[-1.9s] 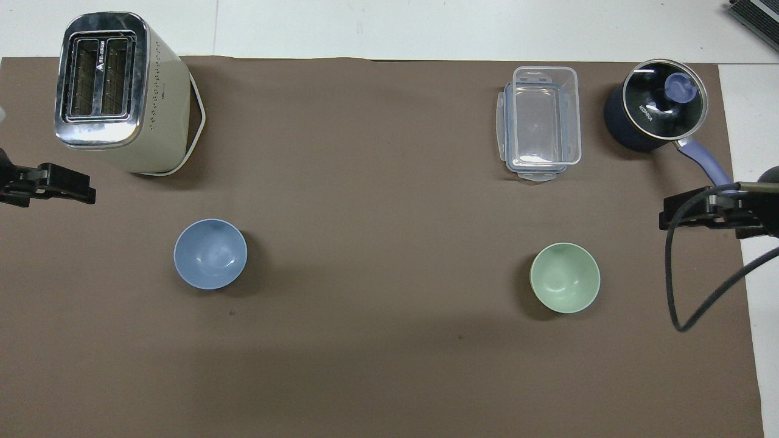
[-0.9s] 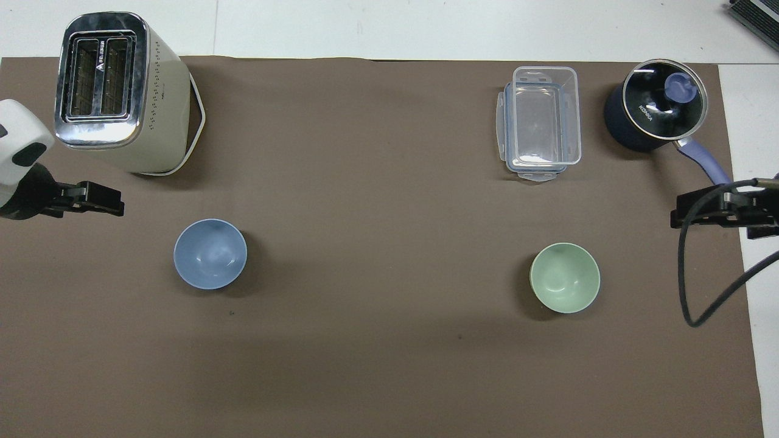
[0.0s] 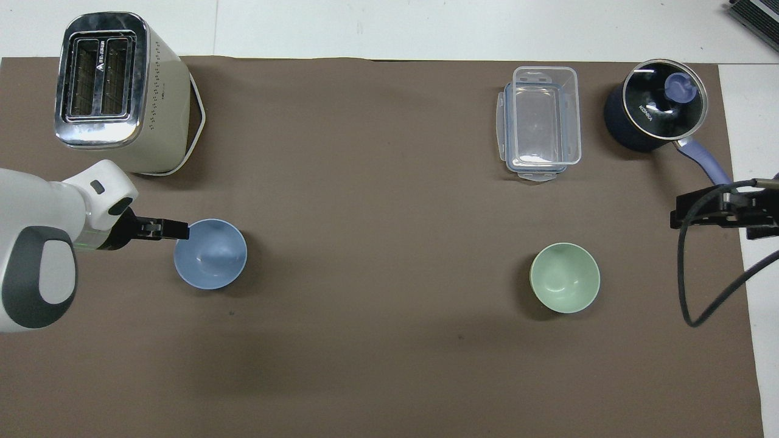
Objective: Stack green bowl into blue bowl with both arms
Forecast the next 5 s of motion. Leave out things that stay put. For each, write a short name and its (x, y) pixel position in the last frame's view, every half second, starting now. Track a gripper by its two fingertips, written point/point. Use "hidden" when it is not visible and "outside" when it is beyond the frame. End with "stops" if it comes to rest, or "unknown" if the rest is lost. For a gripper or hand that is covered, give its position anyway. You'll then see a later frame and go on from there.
blue bowl: (211, 254) (211, 254) (220, 254) (226, 248) (210, 235) (257, 250) (312, 273) (352, 295) stops
robot's left gripper: (180, 229)/(135, 228) (203, 240)/(160, 240) (210, 245)/(187, 244) (196, 242)/(194, 242) (177, 229)/(175, 229) (197, 240)/(195, 240) (292, 263)/(290, 263) (323, 288)/(321, 288) (332, 288)/(309, 285) (306, 265)/(261, 263) (211, 233)/(162, 229)

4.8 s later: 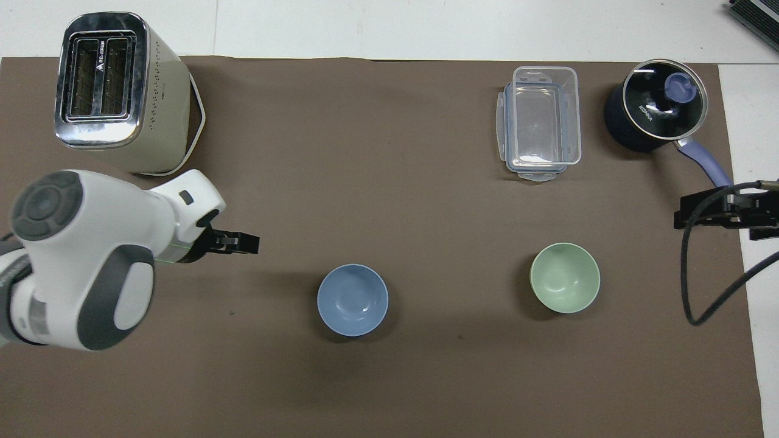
green bowl: (565, 277) (565, 277) (565, 277) (565, 277) (565, 277) (565, 277) (562, 276) (537, 274) (471, 288) (400, 301) (355, 307)
robot's left gripper: (250, 244)/(202, 241) (146, 223)/(93, 217) (102, 210)/(42, 201) (90, 199)/(27, 191) (85, 195)/(21, 188) stops
robot's right gripper: (753, 230)/(681, 220) (743, 225)/(673, 218) (693, 232)/(633, 229) (641, 251)/(592, 249) (621, 265)/(576, 262) (614, 281)/(578, 280) (593, 282)/(583, 282) (569, 273)/(566, 273) (497, 295)/(494, 294) (433, 311)/(430, 311) (382, 311)/(379, 311)

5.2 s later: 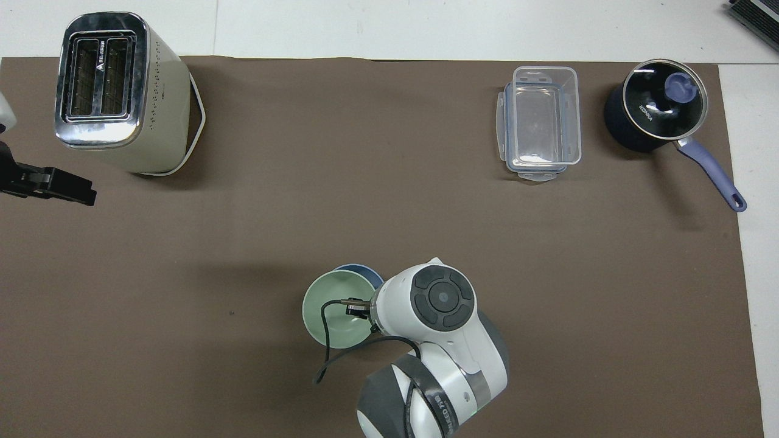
green bowl: (341, 309) (342, 306) (346, 299) (348, 300) stops
robot's right gripper: (376, 315)/(373, 315) (376, 313)/(374, 312) (379, 306)/(376, 305) (381, 307)/(378, 306) (385, 305)/(382, 305) (392, 306)/(375, 303) (392, 299)/(375, 295) (394, 294)/(380, 291) (399, 293)/(384, 290) (396, 294)/(381, 291) (449, 273)/(428, 270)

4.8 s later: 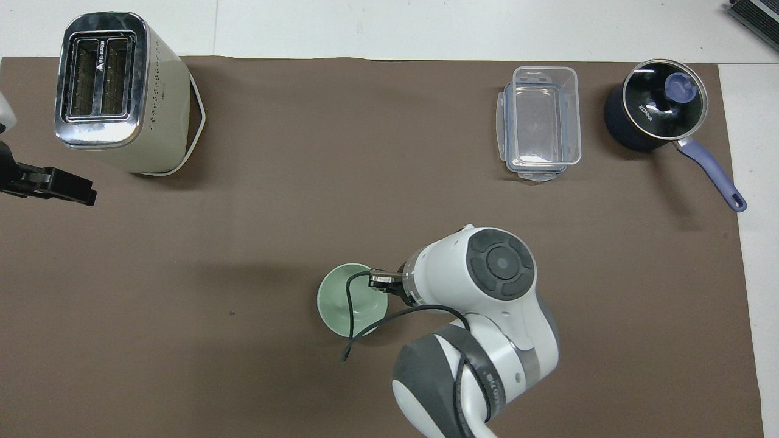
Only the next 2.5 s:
robot's right gripper: (403, 290)/(386, 287) (514, 247)/(485, 244) (648, 202)/(585, 202) (728, 189)/(654, 188) (742, 217)/(671, 214) (737, 220)/(666, 217)

